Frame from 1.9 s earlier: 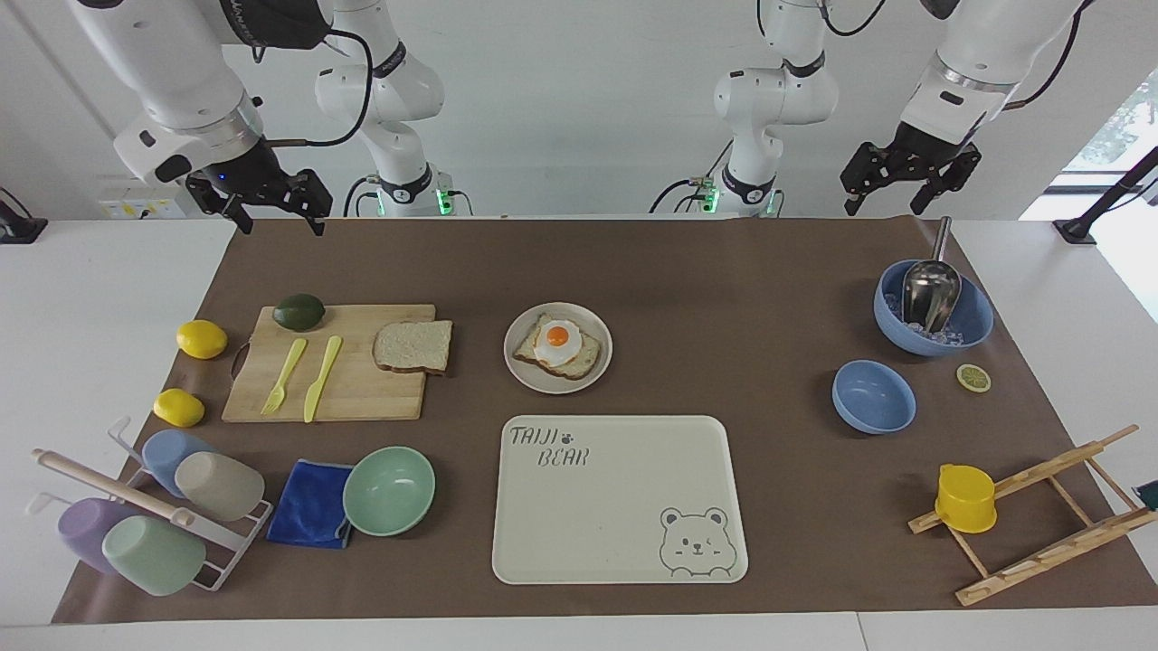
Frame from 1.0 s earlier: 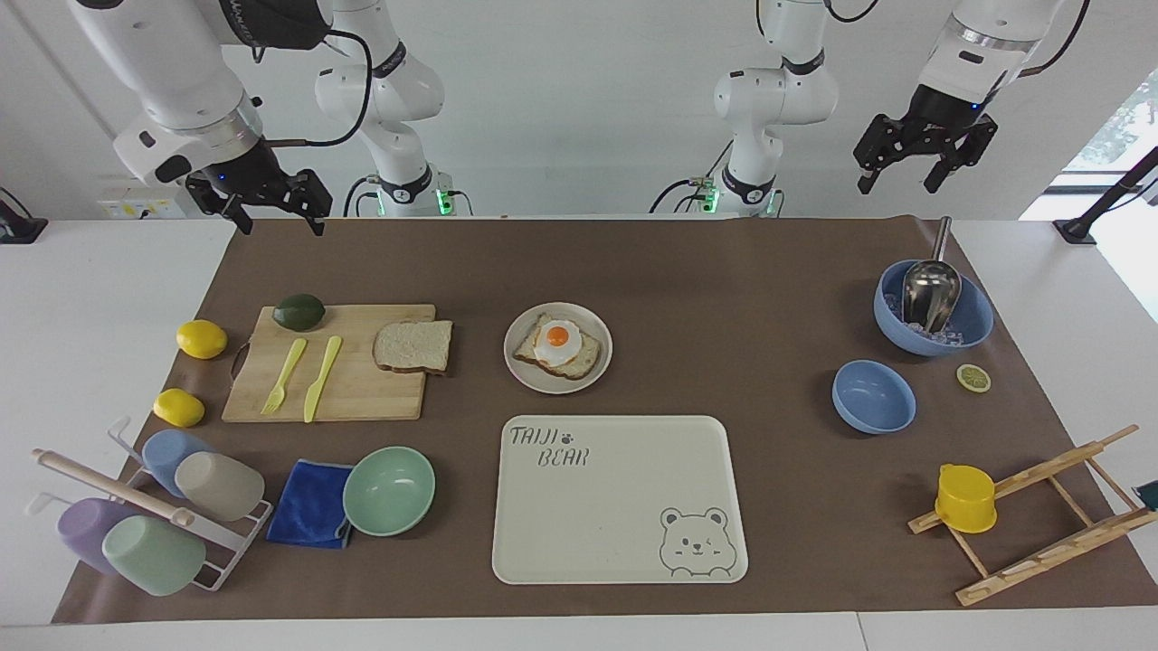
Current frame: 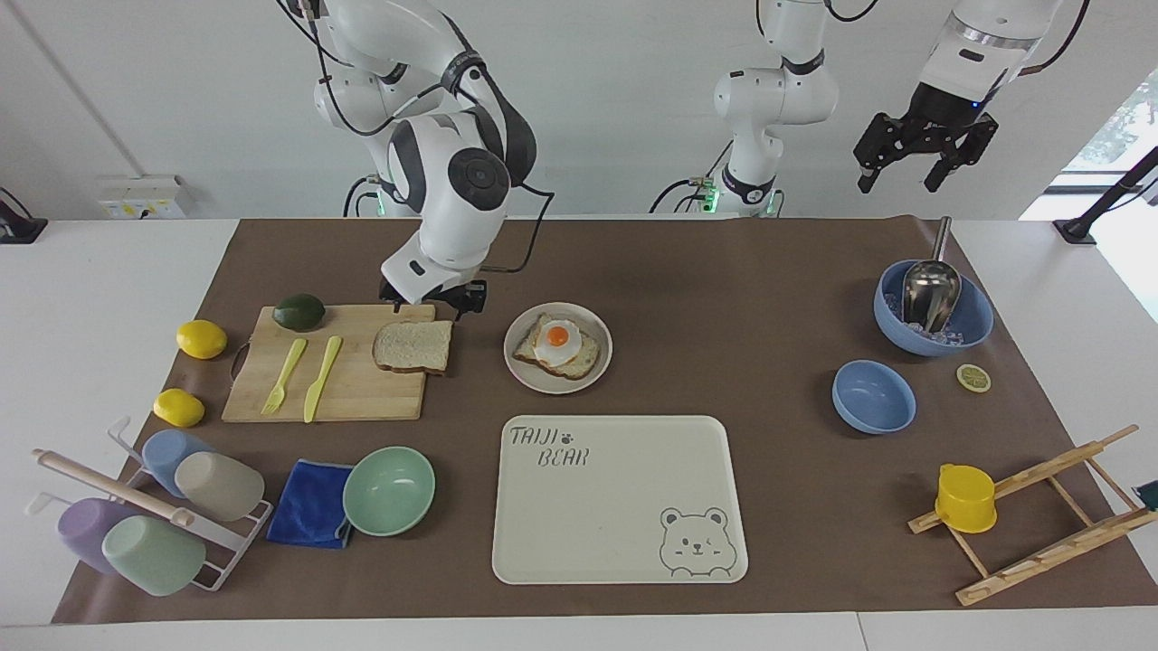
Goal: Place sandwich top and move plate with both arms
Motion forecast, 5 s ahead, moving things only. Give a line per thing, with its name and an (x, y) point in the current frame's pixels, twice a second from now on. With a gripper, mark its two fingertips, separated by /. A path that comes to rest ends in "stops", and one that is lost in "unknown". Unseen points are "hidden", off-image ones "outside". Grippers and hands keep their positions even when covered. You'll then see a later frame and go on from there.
plain bread slice: (413, 345) (413, 345) (413, 345) (409, 347) (409, 347) (405, 344) (418, 326) (398, 299) (426, 309) (490, 314) (535, 319)
robot's right gripper: (397, 307)/(452, 314) (423, 313)/(471, 323) (422, 330)/(467, 339) (403, 338)/(448, 348) (405, 338)/(450, 348) (413, 335)/(435, 340) (434, 306)/(438, 307) (416, 281)/(420, 282) (444, 288)/(448, 290) (505, 291)/(509, 292) (548, 295)/(553, 296)

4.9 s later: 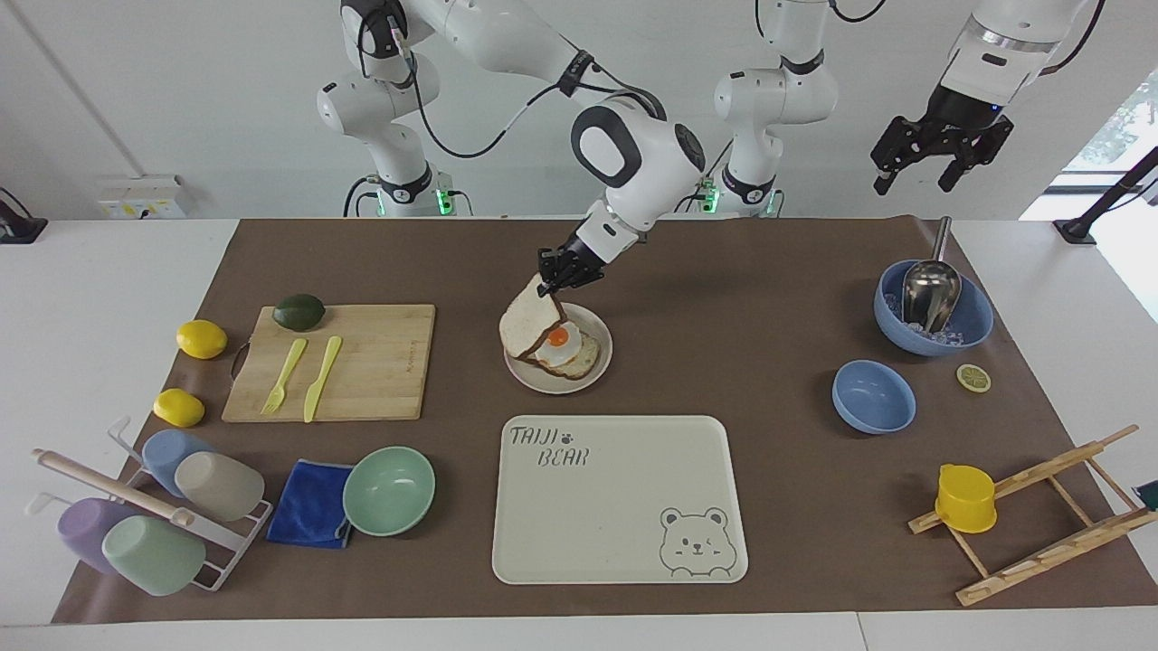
plain bread slice: (530, 316) (551, 327) (549, 328) (551, 330) (559, 335) stops
robot's left gripper: (884, 190)/(944, 186) (873, 206)/(932, 202) (858, 228)/(916, 225) (856, 231)/(914, 228) (857, 231)/(915, 228) (856, 232)/(915, 229) (835, 243)/(891, 243) (778, 274)/(833, 274) (711, 309)/(762, 308) (670, 333)/(719, 333) (657, 337)/(705, 337)
robot's right gripper: (541, 294)/(544, 295) (563, 304)/(567, 305) (556, 303)/(560, 303) (557, 306)/(561, 307) (577, 319)/(600, 319) (566, 322)/(610, 322) (443, 294)/(501, 298) (341, 233)/(404, 236) (239, 219)/(301, 224) (243, 238)/(307, 236) (227, 239)/(290, 238)

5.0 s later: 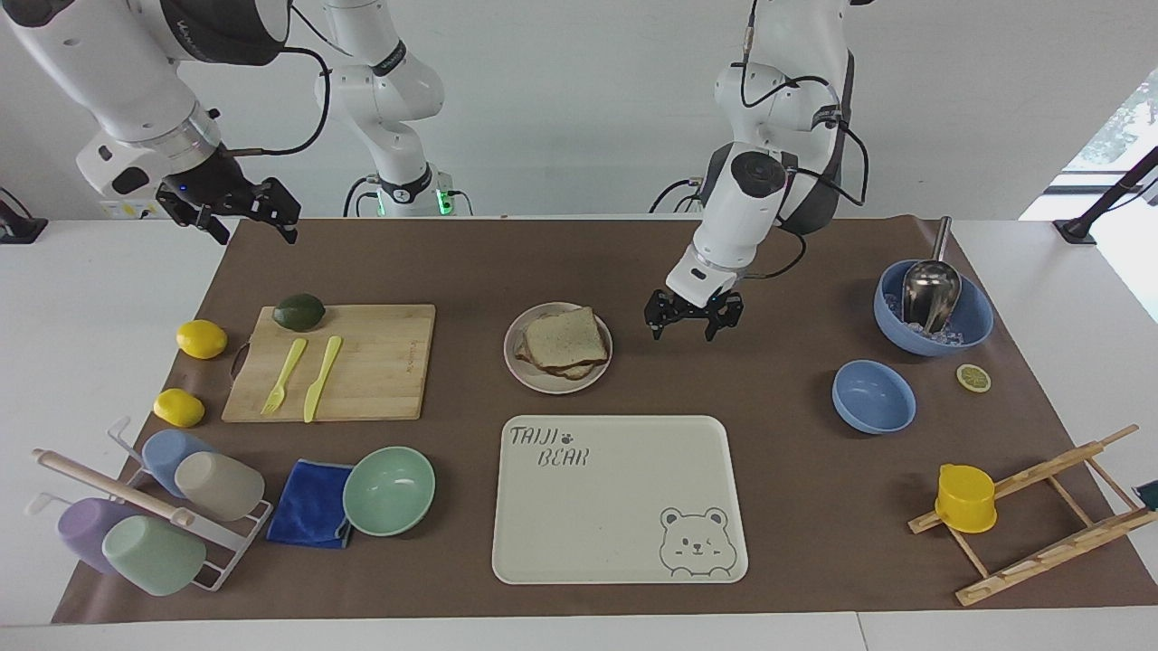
robot's left gripper: (657, 337)/(705, 337) (657, 337)/(705, 338) (713, 344)/(763, 340) (793, 330)/(842, 321) (791, 329)/(840, 320) (780, 328)/(829, 320) (703, 325)/(753, 321) (699, 325)/(750, 322) (698, 325)/(748, 322) (645, 326)/(694, 327) (613, 336)/(658, 339)
robot's right gripper: (227, 239)/(290, 238) (228, 240)/(292, 240) (244, 245)/(310, 243) stops

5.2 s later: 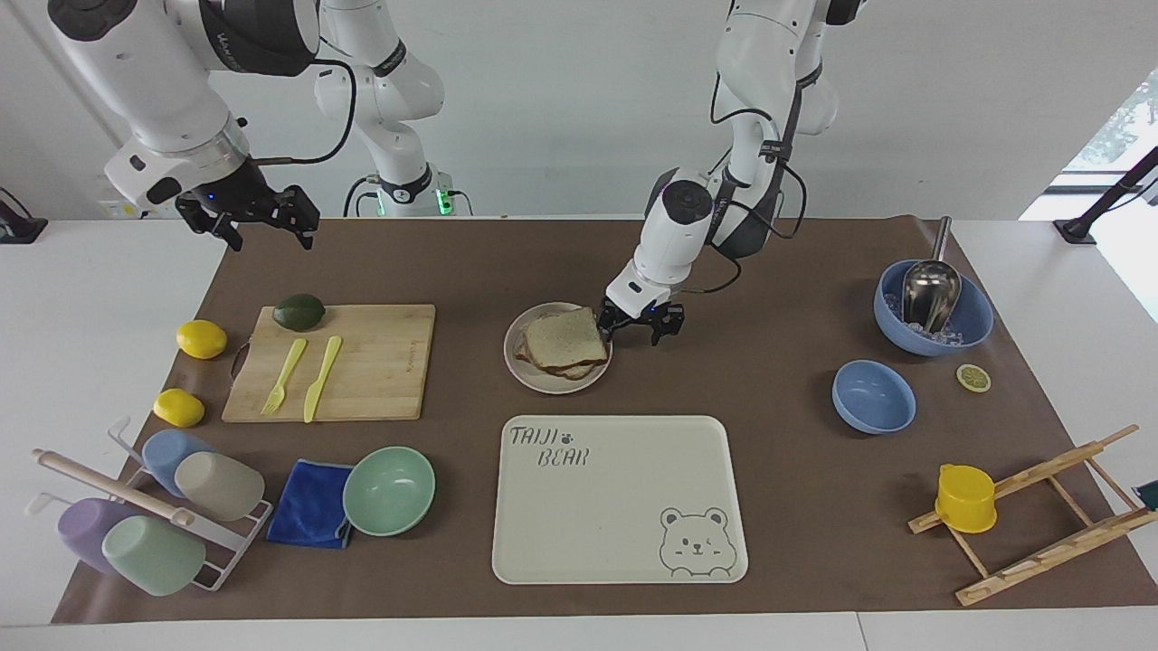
plain bread slice: (565, 338) (565, 338) (566, 338) (566, 336) (565, 338) (565, 338) (564, 338) (561, 338) (559, 338) (558, 341) (574, 360)
round white plate: (557, 347) (557, 347) (557, 347) (557, 347) (557, 347) (557, 347) (557, 347) (557, 347) (557, 347) (557, 348) (573, 367)
bread slice with fried egg: (557, 347) (557, 347) (557, 347) (557, 347) (557, 347) (557, 347) (557, 347) (557, 347) (557, 347) (557, 350) (573, 369)
robot's left gripper: (607, 339)/(649, 342) (597, 341)/(632, 344) (601, 344)/(636, 347) (605, 346)/(639, 349) (615, 349)/(649, 351) (611, 347)/(644, 350) (603, 343)/(636, 345) (598, 341)/(630, 344) (602, 343)/(612, 344) (604, 344)/(606, 344) (620, 348)/(622, 348)

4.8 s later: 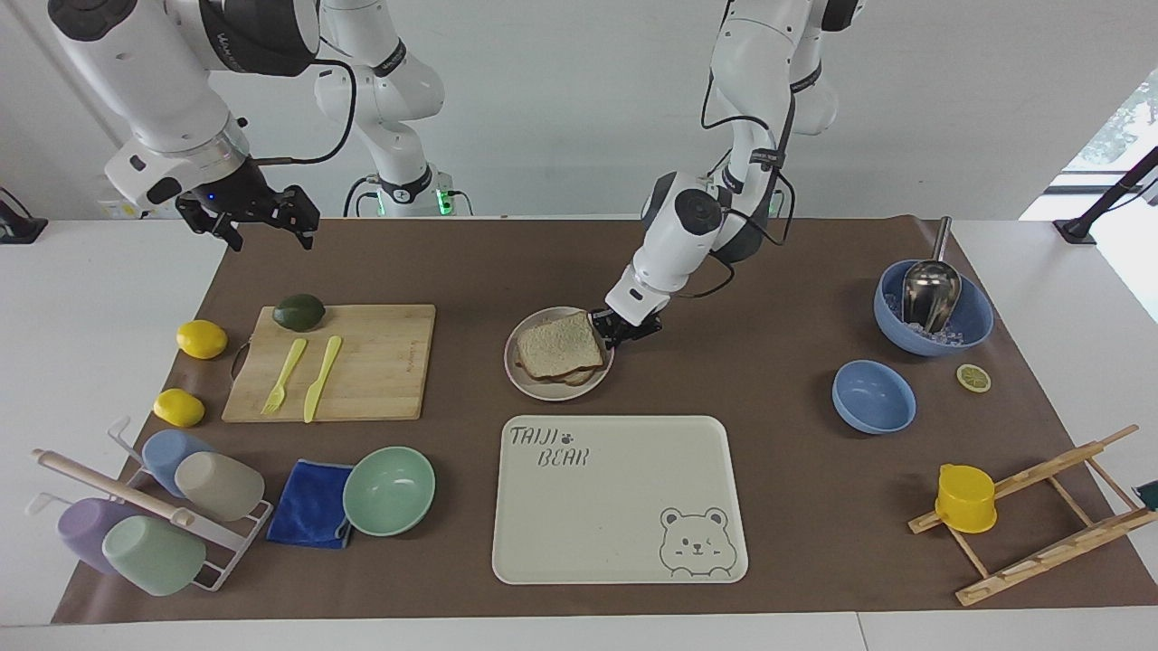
plain bread slice: (559, 345) (597, 384) (633, 434) (649, 482) stops
round white plate: (559, 353) (595, 391) (629, 442) (646, 489) stops
bread slice with fried egg: (559, 354) (595, 393) (629, 443) (646, 489) stops
robot's left gripper: (608, 347)/(609, 347) (651, 359)/(653, 359) (700, 435)/(702, 434) (693, 460)/(695, 459) (687, 463)/(698, 460) (693, 466)/(735, 451) (771, 433)/(818, 416) (833, 384)/(885, 367) (868, 283)/(928, 272) (857, 235)/(918, 226) (847, 199)/(908, 194)

